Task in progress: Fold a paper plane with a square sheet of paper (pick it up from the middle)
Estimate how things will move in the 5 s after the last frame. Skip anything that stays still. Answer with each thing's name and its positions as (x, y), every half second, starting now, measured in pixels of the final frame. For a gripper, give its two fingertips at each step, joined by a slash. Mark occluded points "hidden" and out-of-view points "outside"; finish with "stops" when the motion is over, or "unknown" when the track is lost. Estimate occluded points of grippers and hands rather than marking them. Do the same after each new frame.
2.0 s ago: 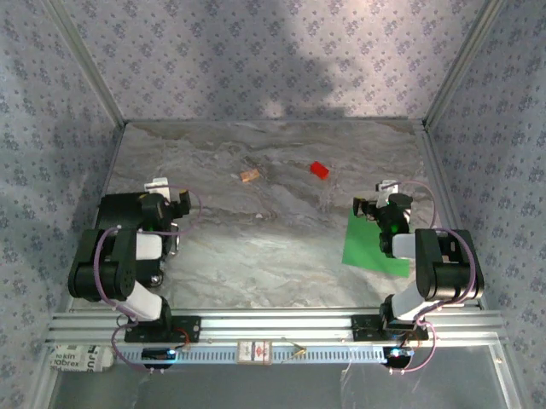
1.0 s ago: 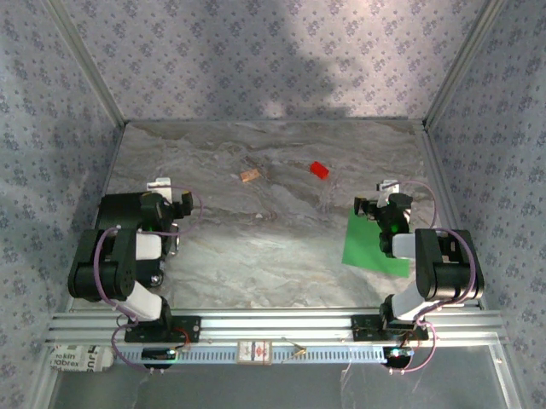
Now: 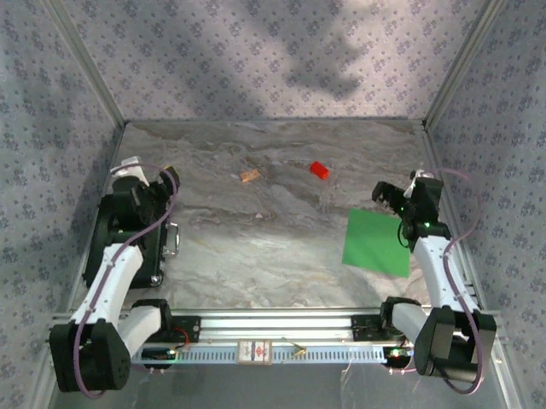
green square sheet of paper: (378, 242) (374, 240) (370, 238) (343, 238) (317, 238) (309, 240) (284, 243) (273, 244) stops
robot's left gripper: (138, 180)/(168, 169) (166, 205)/(184, 188) (188, 219)/(208, 206) (197, 221)/(220, 214) (190, 219)/(212, 210) (196, 221)/(215, 211) (205, 223)/(223, 215) (217, 235)/(235, 229) (244, 235)/(260, 234) (258, 235)/(274, 235) (267, 236)/(284, 236)
robot's right gripper: (380, 188)/(407, 200) (359, 219)/(379, 235) (348, 222)/(368, 236) (308, 222)/(327, 235) (293, 215)/(312, 228) (302, 223)/(323, 234) (275, 225)/(295, 237) (275, 219)/(294, 233) (305, 221)/(327, 237) (317, 216)/(338, 232) (317, 226)/(339, 241)

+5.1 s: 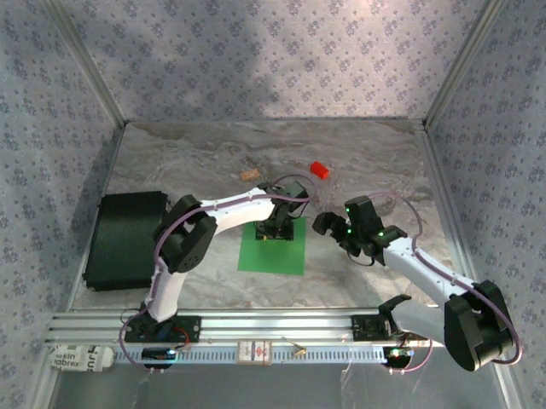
green square sheet of paper: (273, 244) (273, 244) (273, 244) (273, 244) (273, 244) (273, 244) (273, 244) (274, 244) (278, 244) (282, 244) (297, 237)
robot's left gripper: (266, 238)/(284, 238) (263, 240)/(282, 240) (264, 241)/(283, 241) (264, 241)/(283, 241) (264, 241)/(282, 241) (263, 238)/(284, 239) (262, 241)/(284, 242) (263, 241)/(284, 242) (265, 241)/(281, 242) (275, 240)/(285, 240) (293, 231)/(301, 229)
robot's right gripper: (317, 226)/(340, 241) (317, 227)/(340, 242) (316, 229)/(339, 243) (316, 229)/(339, 243) (316, 229)/(339, 243) (316, 229)/(339, 243) (316, 229)/(339, 243) (316, 229)/(339, 244) (321, 227)/(343, 243) (330, 223)/(352, 241) (341, 217)/(362, 236)

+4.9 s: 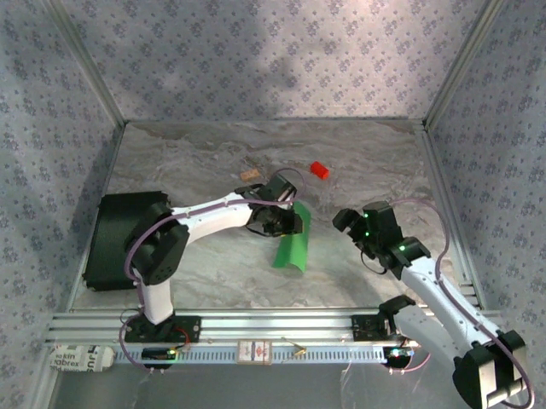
green square sheet of paper: (294, 238) (306, 233) (308, 233) (303, 237) (298, 241) (298, 243) (297, 243) stops
robot's left gripper: (290, 233)/(299, 231) (301, 228)/(307, 225) (303, 228)/(309, 224) (293, 235)/(299, 231) (288, 241)/(295, 237) (285, 242)/(294, 238) (280, 241)/(294, 238) (277, 241)/(289, 239) stops
robot's right gripper: (339, 220)/(360, 238) (344, 211)/(363, 229) (328, 217)/(349, 228) (323, 225)/(343, 237) (320, 225)/(341, 238) (318, 230)/(340, 243) (314, 230)/(336, 242) (313, 232)/(335, 244) stops

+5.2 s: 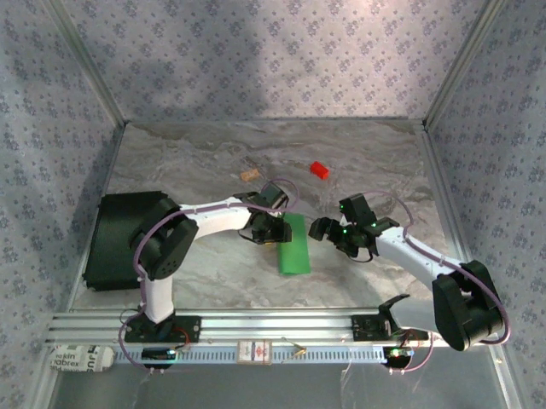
robot's right gripper: (313, 234)/(336, 246) (313, 233)/(336, 245) (313, 233)/(336, 245) (314, 234)/(337, 246) (314, 235)/(337, 247) (314, 236)/(337, 247) (314, 235)/(335, 247) (313, 236)/(335, 247) (313, 236)/(336, 247) (313, 236)/(335, 248) (313, 239)/(323, 244)

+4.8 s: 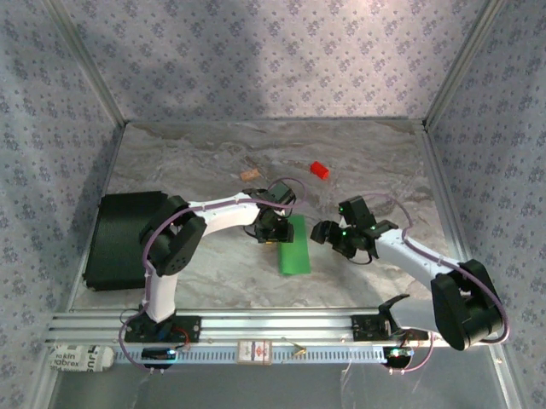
robot's left gripper: (272, 242)/(287, 241) (273, 242)/(287, 242) (273, 242)/(287, 242) (273, 242)/(287, 242) (273, 242)/(288, 241) (281, 229)/(286, 228) (293, 235)/(293, 234) (285, 245)/(286, 245) (282, 240)/(282, 240) (283, 234)/(284, 234) (281, 230)/(282, 229)
robot's right gripper: (314, 237)/(332, 247) (308, 242)/(309, 242) (305, 240)/(305, 240) (299, 240)/(300, 240) stops

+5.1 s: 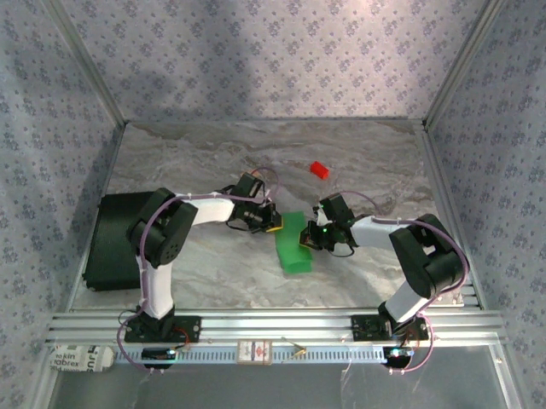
robot's left gripper: (281, 227)/(282, 227) (280, 227)/(281, 227) (281, 223)/(282, 223) (278, 219)/(279, 218) (276, 216)/(277, 215) (275, 213)/(276, 212) (273, 211)/(275, 210) (285, 228)/(287, 227) (284, 247)/(285, 246) (281, 247)/(282, 246) (284, 253)/(284, 253)

